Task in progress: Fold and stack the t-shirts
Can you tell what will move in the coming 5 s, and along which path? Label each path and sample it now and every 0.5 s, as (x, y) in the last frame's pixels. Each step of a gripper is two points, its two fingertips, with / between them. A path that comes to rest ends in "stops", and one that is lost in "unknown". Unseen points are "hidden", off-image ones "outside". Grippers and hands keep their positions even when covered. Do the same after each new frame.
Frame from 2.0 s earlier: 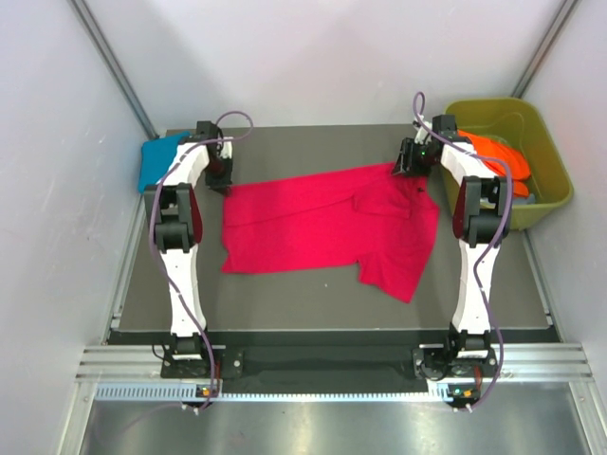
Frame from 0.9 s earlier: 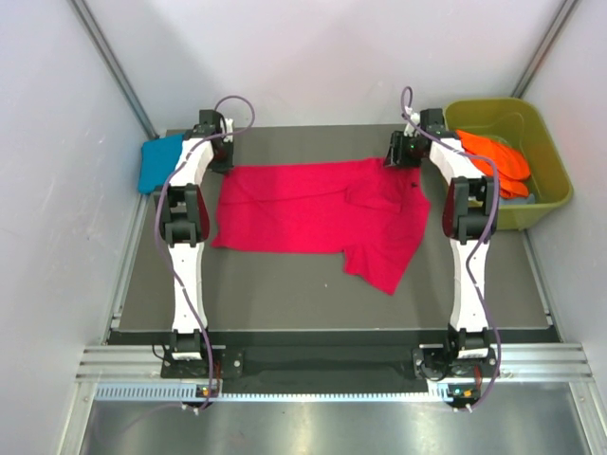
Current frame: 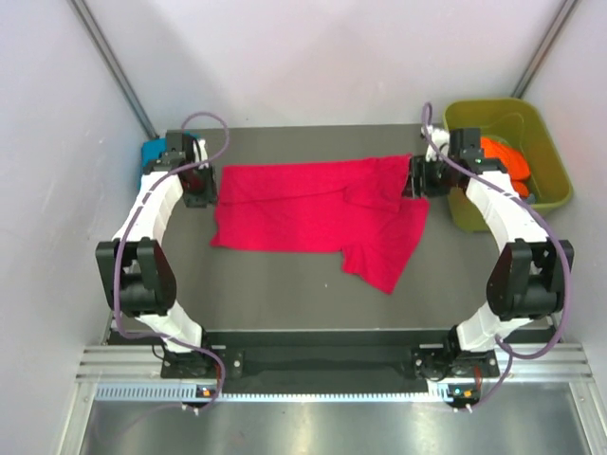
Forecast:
robot's left gripper: (207, 205)/(218, 203) (206, 253)/(215, 249) (204, 255)/(212, 251) (209, 245)/(215, 241) (204, 246)/(210, 241) (205, 243)/(211, 237) (209, 241)/(214, 235) (217, 237)/(217, 237) stops
robot's right gripper: (404, 194)/(419, 192) (393, 247)/(406, 240) (393, 261)/(404, 251) (392, 262)/(403, 252) (391, 259)/(402, 250) (389, 260)/(399, 250) (385, 272)/(392, 261) (386, 272)/(393, 260) (390, 290)/(394, 277) (384, 295)/(387, 281) (385, 289)/(387, 280)

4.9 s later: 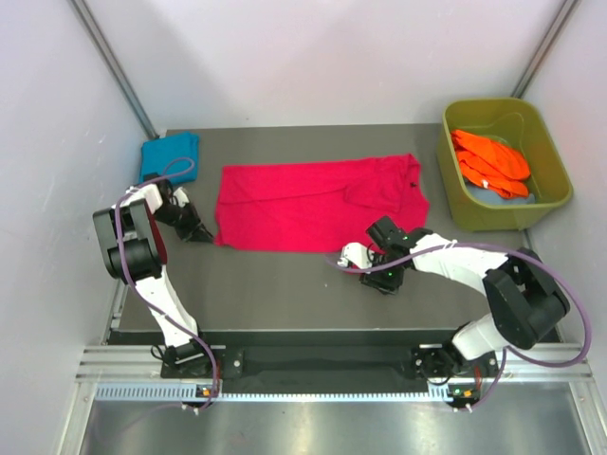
red t-shirt: (328, 213) (328, 212) (325, 207) (322, 199) (322, 191) stops
robot's left gripper: (215, 240)/(215, 240) (212, 237)/(212, 237) (213, 227)/(213, 227) (208, 210)/(208, 210) (207, 201)/(207, 201) (223, 189)/(223, 189) (217, 179)/(217, 179) (214, 179)/(214, 179) (210, 180)/(212, 179) (207, 185)/(219, 181) (209, 200)/(220, 196)
robot's right gripper: (385, 291)/(387, 280) (391, 278)/(391, 278) (390, 242)/(390, 242) (396, 207)/(396, 207) (393, 169)/(393, 169) (388, 158)/(388, 158) (390, 149)/(390, 149) (387, 152)/(387, 152) (388, 149)/(390, 148) (390, 163)/(398, 157) (400, 183)/(410, 179)

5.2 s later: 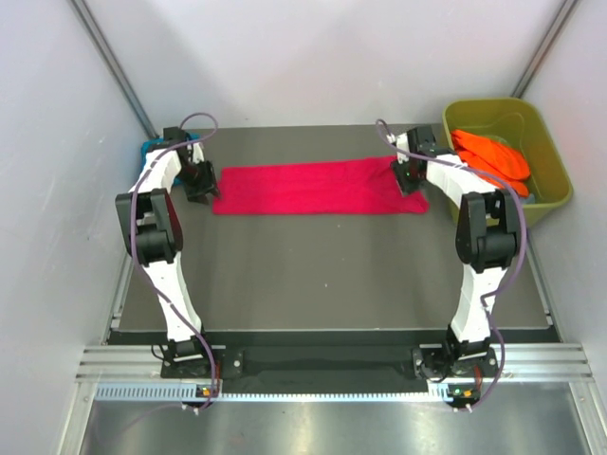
red t-shirt: (322, 187) (322, 187) (322, 189) (324, 194) (326, 200) (320, 206) (317, 209) (315, 209) (314, 210) (316, 214) (322, 217)
robot's left gripper: (209, 203)/(221, 198) (218, 209)/(218, 209) (221, 221)/(221, 221) (228, 236)/(228, 236) (251, 266)/(251, 266) (243, 270)/(265, 263) (232, 226)/(253, 222) (233, 231)/(245, 228) (241, 245)/(242, 245) (255, 262)/(255, 262) (277, 282)/(277, 282)
robot's right gripper: (405, 194)/(415, 189) (411, 203)/(412, 203) (409, 192)/(409, 192) (403, 177)/(403, 177) (394, 160)/(394, 160) (390, 156)/(401, 153) (387, 174)/(397, 173) (384, 187)/(394, 187) (384, 176)/(391, 176) (382, 168)/(383, 168) (362, 158)/(363, 158)

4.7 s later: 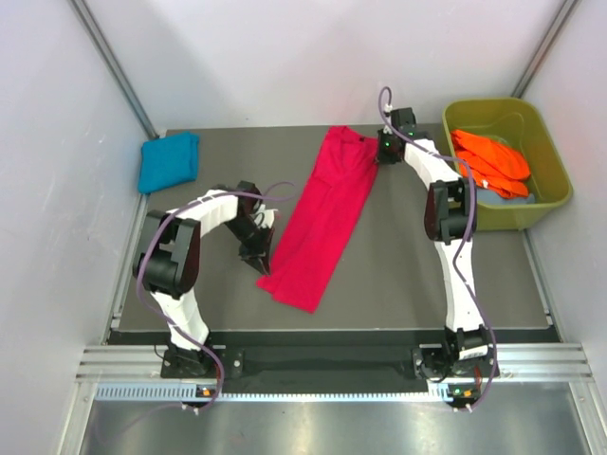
robot's left gripper: (269, 275)/(269, 275) (286, 288)/(286, 288) (291, 288)/(291, 288) (267, 273)/(291, 276) (265, 284)/(285, 282) (269, 286)/(286, 284) (272, 286)/(286, 284) (270, 288)/(285, 285) (274, 288)/(283, 286) (271, 296)/(290, 293) (279, 302)/(295, 300)
robot's right gripper: (374, 163)/(375, 163) (357, 155)/(358, 156) (354, 159)/(366, 160) (359, 214)/(370, 220) (338, 291)/(348, 296) (308, 299)/(317, 302) (327, 312)/(329, 313) (319, 305)/(324, 307) (321, 304)/(321, 304) (343, 306)/(343, 306) (351, 306)/(351, 306)

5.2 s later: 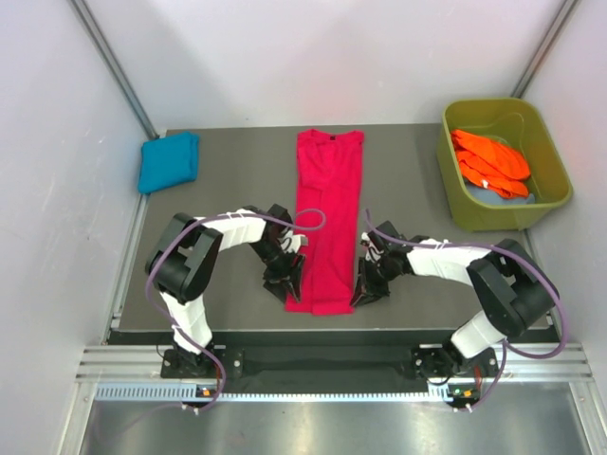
red t-shirt: (326, 222) (326, 220) (328, 201) (328, 193) (328, 187) (328, 182) stops
robot's left gripper: (288, 302)/(300, 301) (295, 299)/(295, 299) (301, 261)/(301, 261) (301, 216)/(301, 216) (300, 197)/(300, 197) (299, 187)/(299, 187) (302, 178)/(302, 178) (288, 171)/(303, 173) (280, 216)/(297, 212) (290, 223)/(305, 215) (297, 227)/(300, 226)
robot's right gripper: (352, 304)/(352, 304) (354, 297)/(354, 297) (344, 250)/(344, 250) (356, 223)/(356, 223) (354, 199)/(354, 199) (352, 190)/(352, 190) (354, 179)/(354, 179) (356, 177)/(371, 179) (357, 222)/(369, 229) (347, 223)/(357, 229) (346, 233)/(346, 233)

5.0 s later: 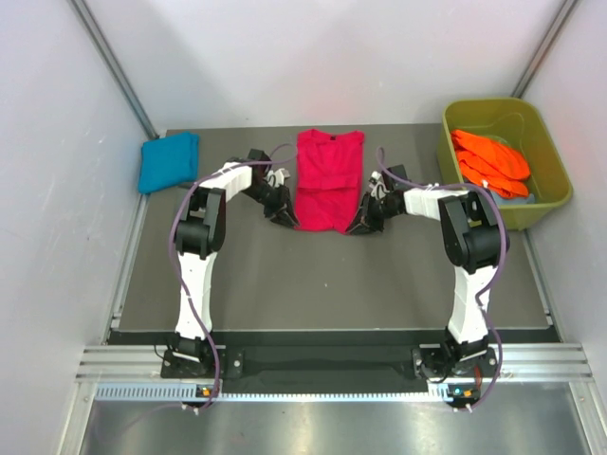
red t-shirt: (328, 180) (331, 179) (330, 184) (326, 200) (324, 203) (322, 200) (322, 196) stops
robot's left gripper: (298, 227)/(300, 226) (299, 221)/(299, 221) (297, 202)/(297, 202) (289, 226)/(289, 226) (292, 198)/(292, 198) (291, 182)/(291, 182) (291, 176)/(291, 176) (291, 170)/(294, 170) (279, 174)/(294, 175) (285, 186)/(299, 185) (287, 188)/(302, 185)
robot's right gripper: (346, 233)/(346, 233) (356, 221)/(356, 221) (365, 215)/(365, 215) (372, 225)/(372, 225) (365, 200)/(365, 200) (356, 178)/(356, 178) (354, 173)/(354, 173) (356, 175)/(356, 175) (356, 170)/(365, 173) (353, 180)/(362, 183) (340, 181)/(348, 184)

